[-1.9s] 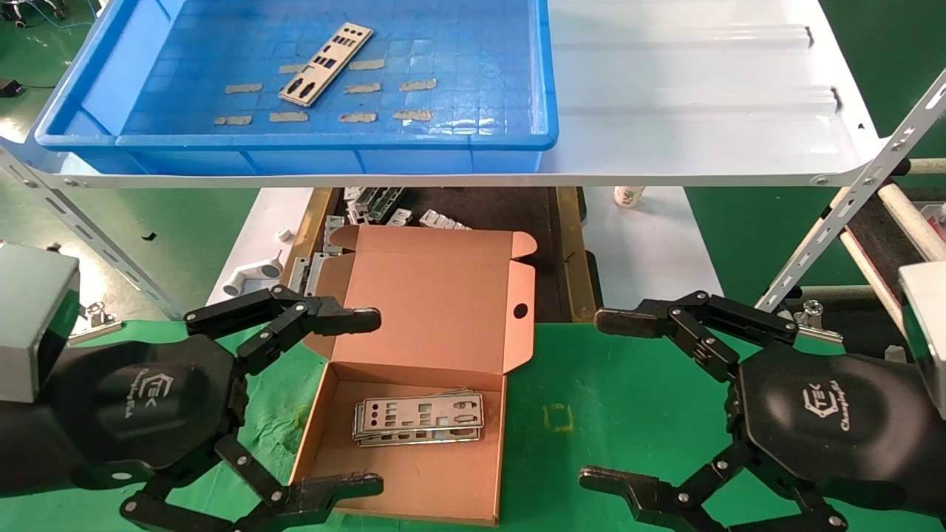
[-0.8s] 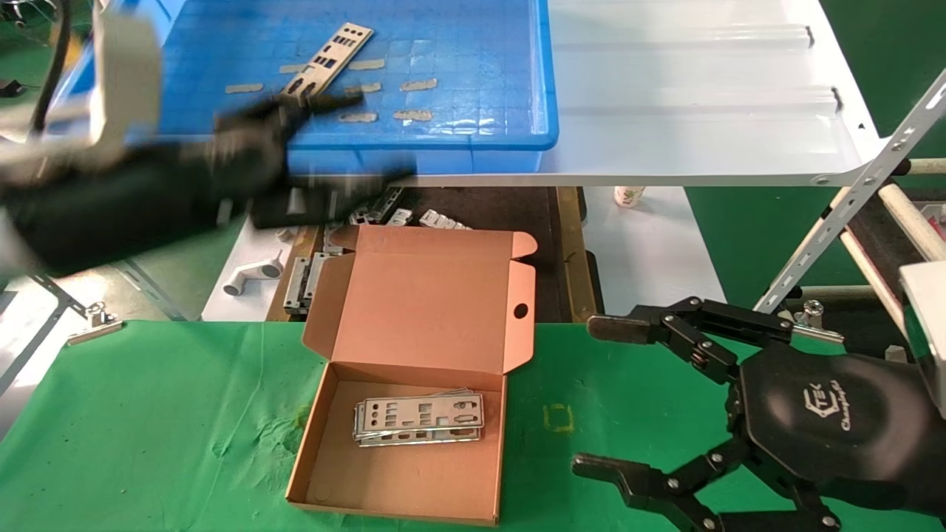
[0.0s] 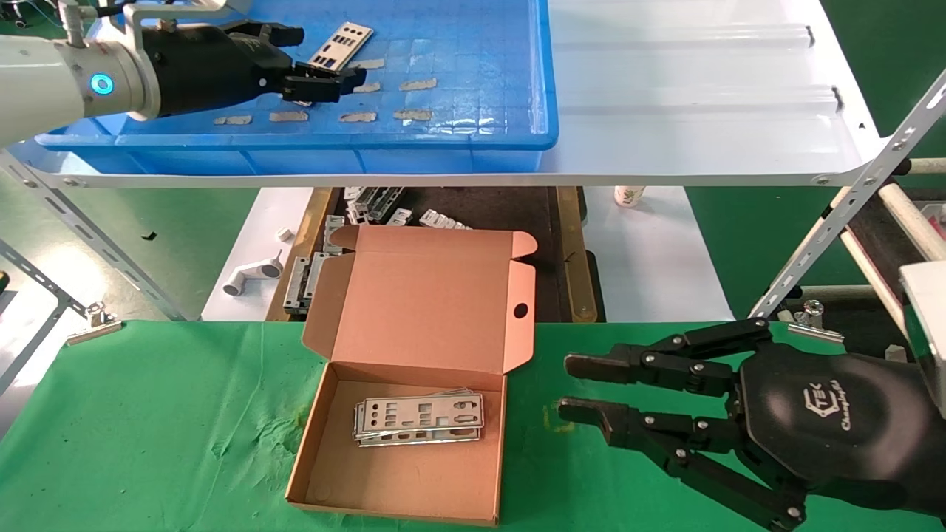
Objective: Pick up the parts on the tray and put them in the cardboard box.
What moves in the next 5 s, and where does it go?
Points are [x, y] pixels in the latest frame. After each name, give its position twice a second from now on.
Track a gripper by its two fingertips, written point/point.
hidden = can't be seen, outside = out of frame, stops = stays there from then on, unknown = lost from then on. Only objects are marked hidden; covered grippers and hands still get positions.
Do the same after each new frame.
perforated metal I/O plate: [327, 64] [327, 64] [329, 66] [316, 61] [299, 59] stops
left gripper: [303, 35]/[365, 75] [306, 47]/[365, 77] [319, 54]/[356, 71] [320, 44]/[341, 52] [331, 8]/[345, 14] [307, 11]/[331, 21] [274, 24]/[309, 39] [270, 37]/[323, 57] [272, 43]/[332, 64] [282, 46]/[329, 62] [292, 45]/[324, 56]

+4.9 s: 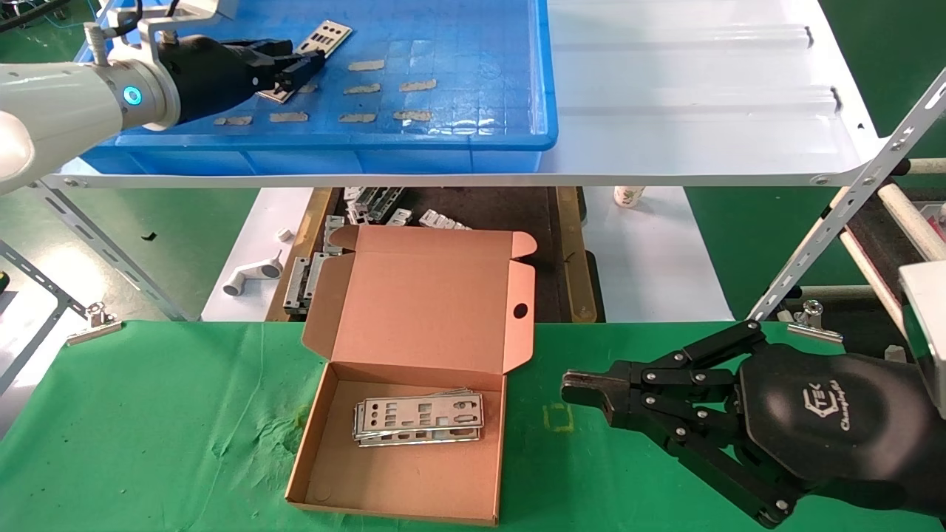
perforated metal I/O plate: [306, 62] [299, 46] [337, 32] [364, 167] [398, 391] [410, 431] [417, 421] [424, 411] stops
left gripper: [293, 49]/[325, 59] [288, 31]/[321, 44] [331, 6]/[359, 31] [359, 134]/[369, 188] [407, 364]/[400, 414] [422, 397]/[416, 450] [427, 376]/[425, 435] [432, 355]/[435, 421] [435, 339]/[444, 427] [426, 319]/[441, 421] [407, 310]/[423, 432]
right gripper: [563, 380]/[562, 393] [563, 380]/[562, 393] [563, 380]/[562, 393] [563, 380]/[562, 393] [563, 380]/[562, 393] [563, 380]/[562, 393] [563, 380]/[562, 393] [563, 380]/[562, 393] [564, 371]/[560, 403] [573, 348]/[562, 431] [588, 328]/[572, 462]

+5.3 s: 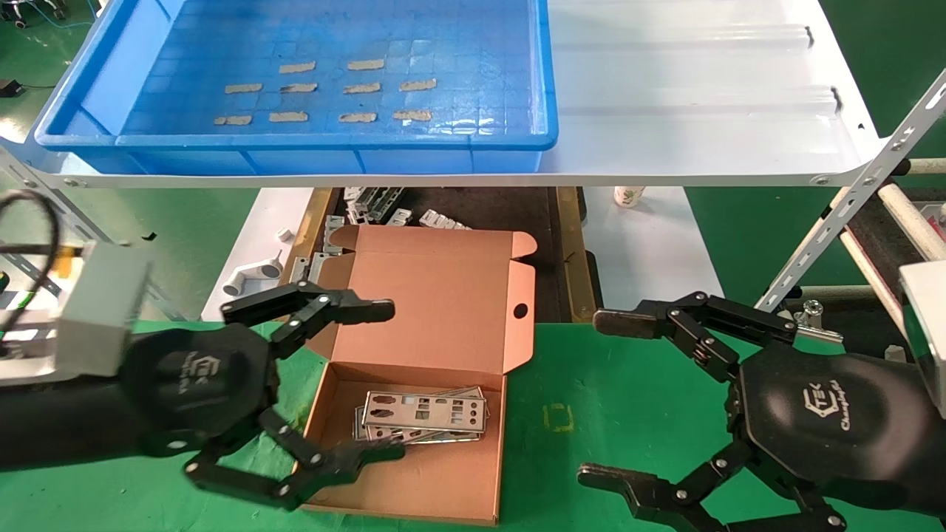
left gripper: [393, 309]/[405, 449] [376, 323]/[374, 499] [378, 321]/[380, 488] stops

